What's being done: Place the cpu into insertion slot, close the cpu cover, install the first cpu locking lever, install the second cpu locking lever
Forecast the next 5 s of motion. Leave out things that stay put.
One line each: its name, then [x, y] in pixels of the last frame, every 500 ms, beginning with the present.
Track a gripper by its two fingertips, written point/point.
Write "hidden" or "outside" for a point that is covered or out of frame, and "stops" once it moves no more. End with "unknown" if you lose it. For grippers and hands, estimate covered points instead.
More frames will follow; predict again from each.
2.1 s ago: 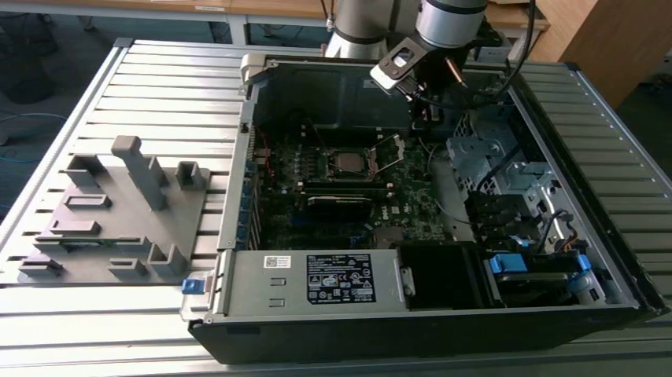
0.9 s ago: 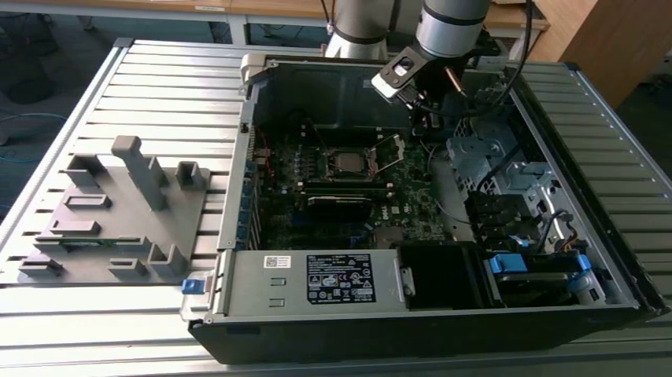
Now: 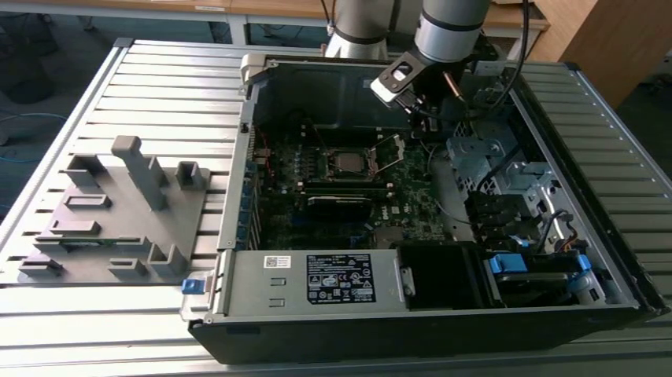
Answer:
gripper: [414, 141]/[414, 141] [410, 142]/[410, 141] [405, 142]/[405, 141] [402, 142]/[402, 142] [400, 142]/[400, 142] [399, 142]/[399, 142] [398, 142]/[398, 142] [396, 142]/[396, 142] [394, 142]/[394, 142] stops

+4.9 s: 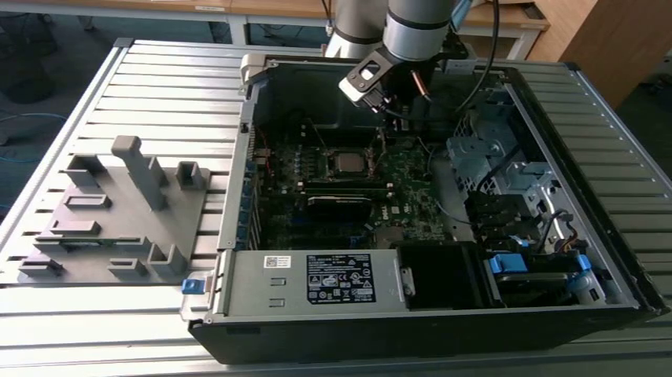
metal CPU socket cover: [376, 148] [374, 148] [372, 148] [369, 150] [364, 153] [359, 157] [354, 161] stops
gripper: [391, 142]/[391, 142] [388, 142]/[388, 142] [385, 142]/[385, 142] [383, 142]/[383, 142] [380, 143]/[380, 142] stops

